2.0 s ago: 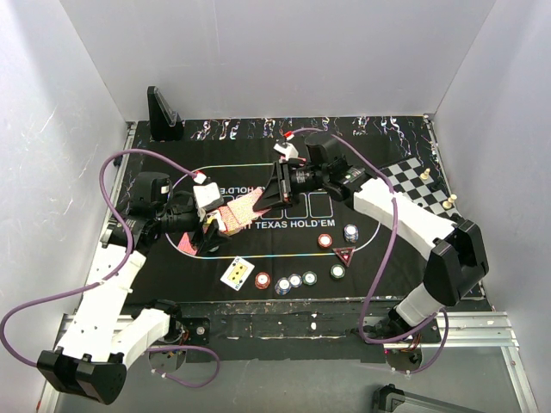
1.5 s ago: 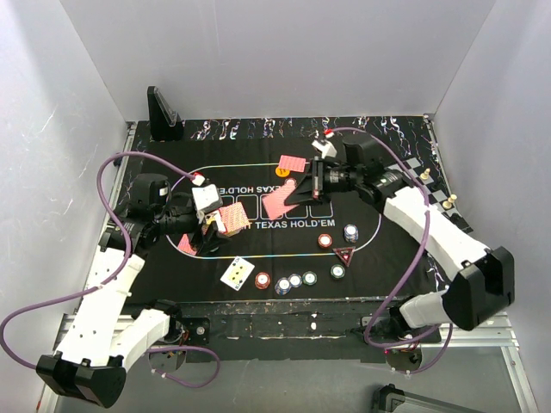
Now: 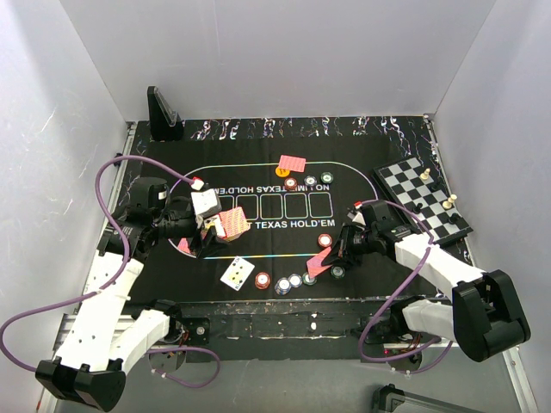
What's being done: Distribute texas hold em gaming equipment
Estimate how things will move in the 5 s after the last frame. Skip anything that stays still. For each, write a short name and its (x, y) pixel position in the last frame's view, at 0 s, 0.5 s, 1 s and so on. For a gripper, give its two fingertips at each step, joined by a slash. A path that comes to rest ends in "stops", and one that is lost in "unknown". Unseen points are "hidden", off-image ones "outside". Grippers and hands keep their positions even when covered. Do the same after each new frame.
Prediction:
red-backed playing card: (233, 221) (233, 221) (233, 221) (233, 221) (233, 221) (233, 221) (234, 221) (234, 220) (235, 219) (238, 218) (243, 216)
robot's right gripper: (323, 263)/(323, 263) (326, 261)/(326, 261) (326, 260)/(336, 265) (330, 243)/(348, 253) (330, 217)/(352, 229) (314, 202)/(335, 214) (263, 200)/(281, 209) (235, 211)/(253, 218) (228, 216)/(243, 222) (232, 217)/(237, 219) (243, 212)/(244, 213)

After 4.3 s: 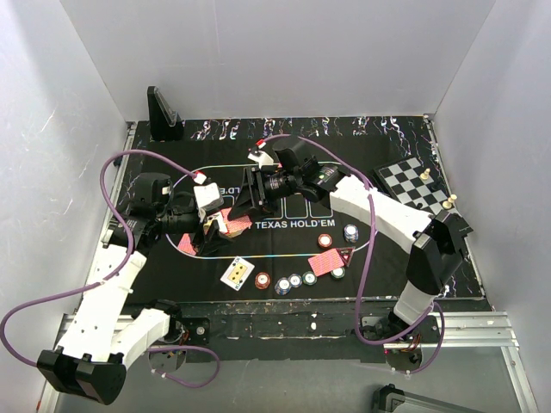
red-backed playing card: (236, 219) (241, 217) (247, 214) (257, 209) (271, 196) hidden hidden hidden (186, 244) stops
robot's right gripper: (229, 217)/(239, 222) (240, 213)/(242, 214) (246, 212)/(246, 212) (256, 208)/(256, 208) (274, 188)/(274, 188) (228, 209)/(228, 209) (203, 222)/(203, 222) (200, 217)/(207, 221) (238, 177)/(251, 186) (251, 197)/(261, 205) (241, 214)/(253, 219)

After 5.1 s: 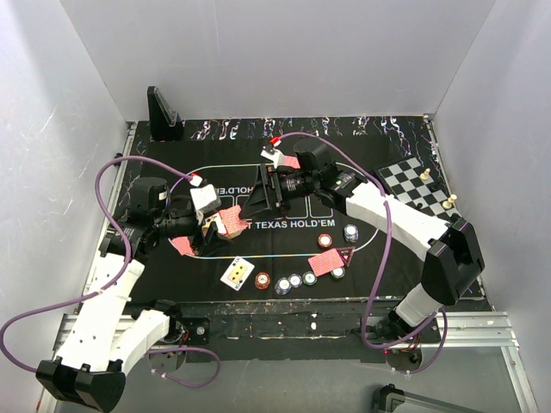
red-backed playing card: (233, 219) (233, 218) (234, 216) (237, 216) (253, 205) (277, 188) (292, 151) (291, 161) (290, 162) hidden hidden
robot's right gripper: (240, 215)/(252, 220) (238, 212)/(251, 217) (229, 216)/(240, 221) (235, 214)/(241, 218) (247, 209)/(249, 210) (281, 184)/(281, 184) (297, 146)/(297, 146) (295, 150)/(303, 160) (302, 152)/(317, 165) (247, 196)/(259, 200) (227, 220)/(242, 224)

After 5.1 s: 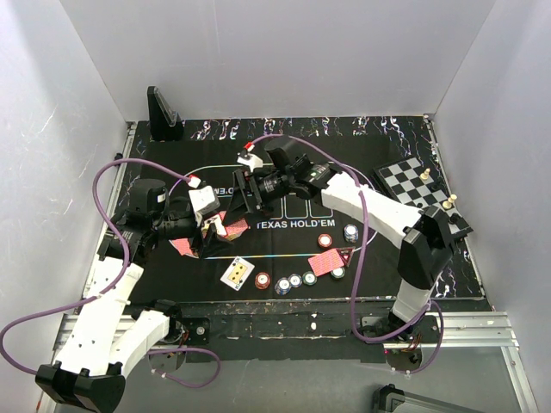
red-backed playing card: (233, 222) (240, 221) (253, 217) (274, 213) (307, 231) (327, 254) (323, 257) (319, 259) stops
robot's right gripper: (224, 223)/(239, 227) (233, 221)/(238, 224) (247, 215)/(249, 216) (266, 214)/(266, 214) (312, 230)/(312, 230) (326, 252)/(326, 252) (327, 255)/(334, 259) (332, 234)/(348, 243) (263, 197)/(279, 203) (230, 215)/(246, 219) (227, 222)/(240, 226)

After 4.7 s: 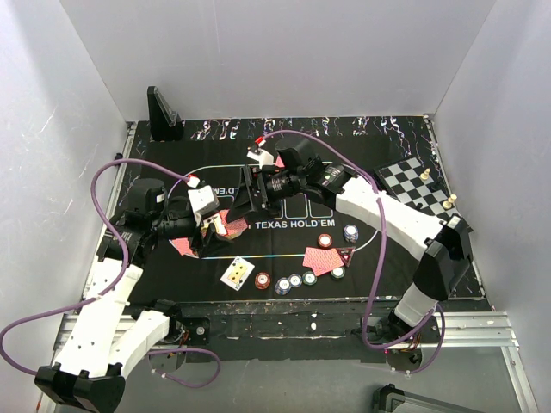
deck of playing cards in box: (223, 225) (223, 224) (223, 224) (222, 224) (220, 226) (216, 234) (213, 242) stops
red-backed playing card: (232, 220) (237, 217) (241, 214) (249, 211) (263, 206) hidden hidden (228, 184) (225, 191) (227, 186) (230, 183)
robot's left gripper: (228, 223)/(234, 243) (228, 223)/(234, 242) (227, 223)/(234, 242) (226, 223)/(233, 242) (226, 224)/(233, 243) (222, 232)/(229, 252) (218, 241)/(225, 261) stops
robot's right gripper: (227, 219)/(243, 223) (229, 222)/(238, 225) (243, 216)/(244, 217) (251, 212)/(251, 212) (271, 197)/(271, 197) (259, 171)/(259, 171) (249, 178)/(249, 178) (229, 187)/(229, 187) (222, 192)/(222, 192) (223, 194)/(223, 194) (233, 182)/(233, 182)

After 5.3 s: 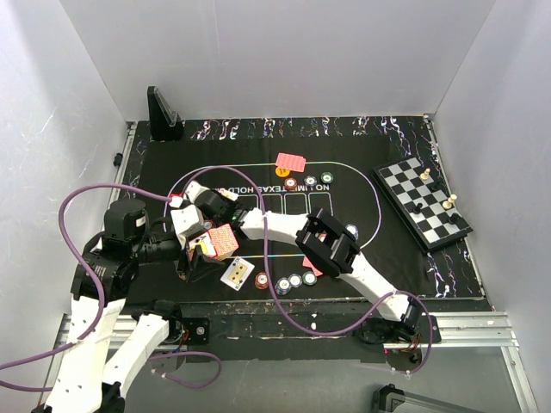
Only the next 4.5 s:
deck of playing cards in box: (213, 243) (213, 242) (213, 242) (214, 240) (218, 235) (221, 231) (222, 227) stops
robot's left gripper: (218, 242)/(225, 263) (218, 241)/(225, 263) (218, 241)/(225, 262) (219, 239)/(226, 260) (225, 234)/(231, 253) (226, 230)/(232, 249) (227, 224)/(234, 243) stops
robot's right gripper: (225, 201)/(226, 200) (218, 211)/(227, 201) (219, 219)/(229, 207) (231, 204)/(249, 191) (260, 180)/(279, 178) (252, 201)/(263, 206) (239, 214)/(250, 219) (236, 214)/(246, 219) (229, 214)/(238, 219) (228, 217)/(234, 221)

